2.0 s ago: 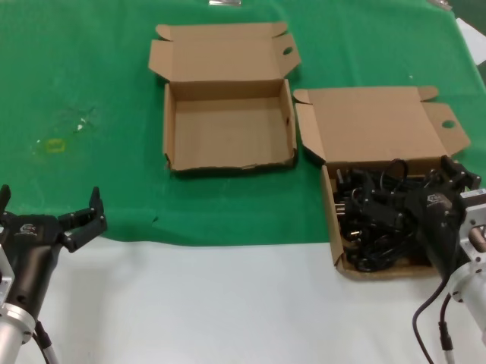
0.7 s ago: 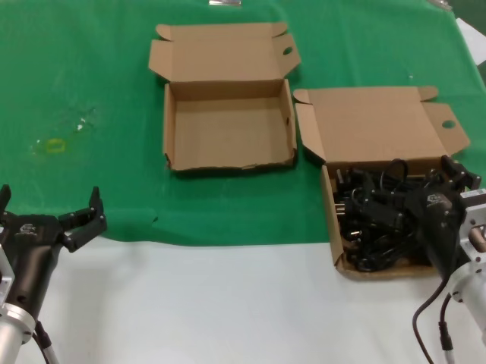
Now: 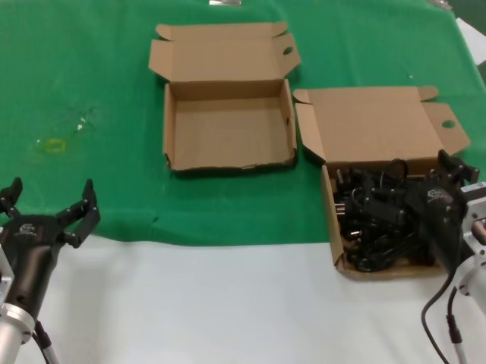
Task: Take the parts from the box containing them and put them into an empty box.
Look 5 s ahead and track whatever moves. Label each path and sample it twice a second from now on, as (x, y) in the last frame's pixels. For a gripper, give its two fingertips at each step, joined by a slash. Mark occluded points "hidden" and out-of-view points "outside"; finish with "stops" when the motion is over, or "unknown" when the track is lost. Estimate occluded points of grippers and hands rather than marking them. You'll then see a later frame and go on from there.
black coiled power cord: (389, 197) (389, 197) (389, 197) (389, 197) (389, 197) (389, 197) (389, 197) (389, 197) (389, 190) (379, 161) (341, 133)
robot's left gripper: (13, 189)/(85, 187) (28, 184)/(74, 182) (45, 180)/(59, 180) (49, 180)/(55, 180) stops
robot's right gripper: (368, 175)/(441, 155) (358, 177)/(421, 134) (361, 200)/(400, 136) (389, 237)/(393, 163) (412, 232)/(399, 162) (415, 226)/(401, 159) (413, 225)/(402, 171) (406, 216)/(400, 184) (406, 204)/(404, 189) (399, 169)/(398, 158) (355, 136)/(355, 125)

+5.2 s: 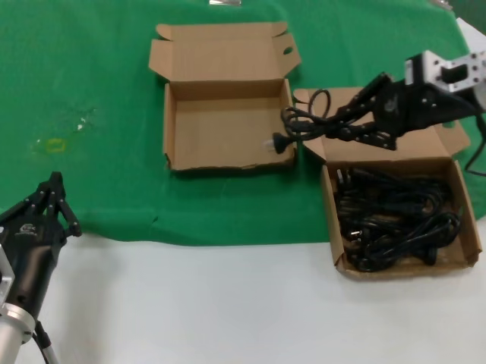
black coiled power cord: (320, 125) (279, 120) (249, 116) (238, 116) (233, 117) (230, 115) (229, 114) (231, 115) (235, 118) stops
robot's right gripper: (333, 132)/(333, 121) (288, 124)/(288, 113) (261, 123)/(261, 113) (248, 124)/(249, 114) (243, 125)/(243, 115) (243, 121)/(244, 111) (239, 119)/(240, 109) (237, 120)/(237, 110) (241, 122)/(242, 102) (243, 131)/(245, 93) (250, 145)/(260, 86)

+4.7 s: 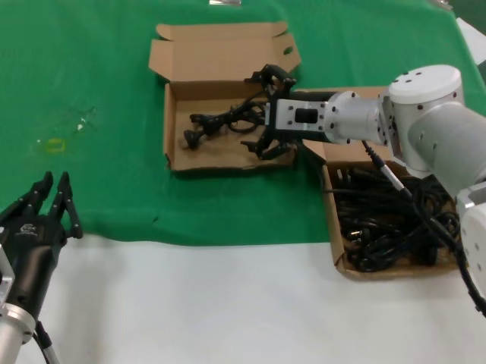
robot's left gripper: (47, 180)/(57, 180) (35, 182)/(68, 181) (19, 186)/(80, 185) (8, 191)/(89, 189) (3, 193)/(91, 191) stops
robot's right gripper: (245, 137)/(248, 88) (255, 149)/(272, 90) (273, 159)/(309, 104) (300, 166)/(351, 123) (333, 172)/(397, 142) (367, 176)/(441, 159) (371, 176)/(446, 160) stops

